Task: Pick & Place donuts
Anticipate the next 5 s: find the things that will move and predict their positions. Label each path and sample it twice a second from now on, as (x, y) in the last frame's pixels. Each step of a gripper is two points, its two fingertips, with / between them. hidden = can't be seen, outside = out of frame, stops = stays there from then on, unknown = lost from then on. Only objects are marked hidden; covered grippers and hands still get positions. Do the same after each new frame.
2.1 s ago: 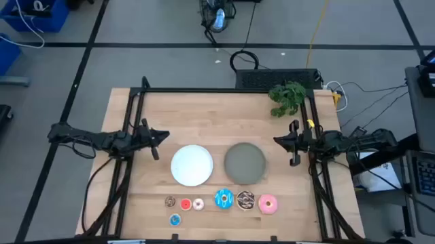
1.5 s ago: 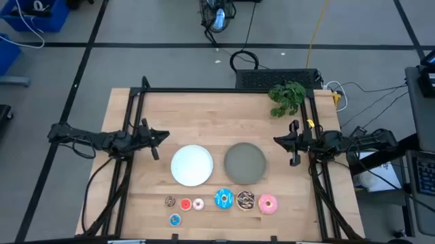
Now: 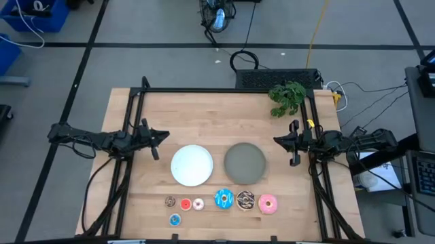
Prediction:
robot's left gripper: (170, 132)/(171, 133) (170, 132)/(171, 133) (170, 132)/(171, 133) (170, 132)/(171, 133) (170, 131)/(171, 133) (171, 135)/(171, 136) (176, 134)/(176, 134) (174, 169)/(174, 172) (167, 193)/(167, 205) (170, 194)/(169, 208) (172, 195)/(171, 209)

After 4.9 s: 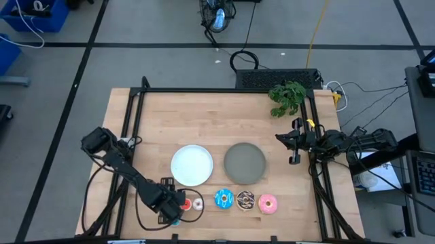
robot's left gripper: (171, 195)/(171, 209) (173, 195)/(172, 209) (174, 197)/(173, 208) (175, 199)/(174, 204) (178, 173)/(178, 177) (193, 154)/(193, 158) (191, 156)/(190, 162) (191, 151)/(190, 163) (201, 155)/(200, 169) (181, 181)/(182, 188) (185, 189)/(187, 201)

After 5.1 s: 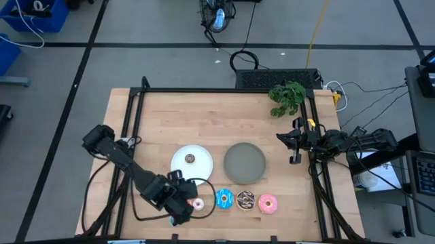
robot's left gripper: (188, 190)/(190, 204) (189, 191)/(189, 208) (184, 196)/(185, 211) (185, 197)/(185, 212) (186, 198)/(185, 212) (187, 203)/(186, 211) (186, 194)/(186, 201) (186, 173)/(186, 179) (190, 170)/(190, 176) (185, 171)/(184, 177) (185, 165)/(184, 179)

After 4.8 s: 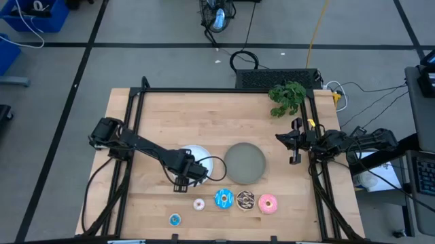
robot's left gripper: (186, 167)/(185, 178) (185, 162)/(183, 177) (204, 169)/(201, 186) (201, 181)/(197, 199) (202, 184)/(199, 202) (202, 194)/(196, 210) (207, 198)/(199, 213) stops

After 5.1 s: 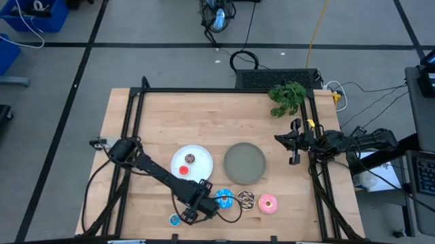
robot's left gripper: (205, 198)/(197, 212) (205, 199)/(197, 213) (203, 201)/(199, 209) (206, 196)/(204, 200) (207, 164)/(205, 168) (200, 161)/(199, 165) (203, 156)/(199, 169) (203, 157)/(199, 172) (197, 176)/(193, 195) (178, 196)/(176, 215) (177, 208)/(175, 226)

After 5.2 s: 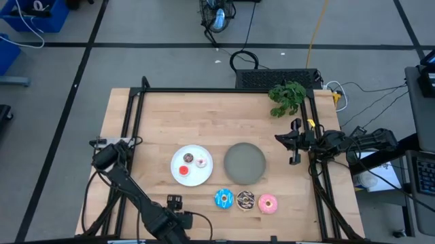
robot's left gripper: (178, 211)/(175, 229) (177, 211)/(174, 229) (176, 211)/(173, 229) (178, 211)/(175, 227) (179, 213)/(177, 223) (188, 205)/(187, 210) (203, 172)/(203, 176) (200, 175)/(199, 179) (197, 173)/(196, 180) (197, 168)/(194, 181) (185, 163)/(185, 178)

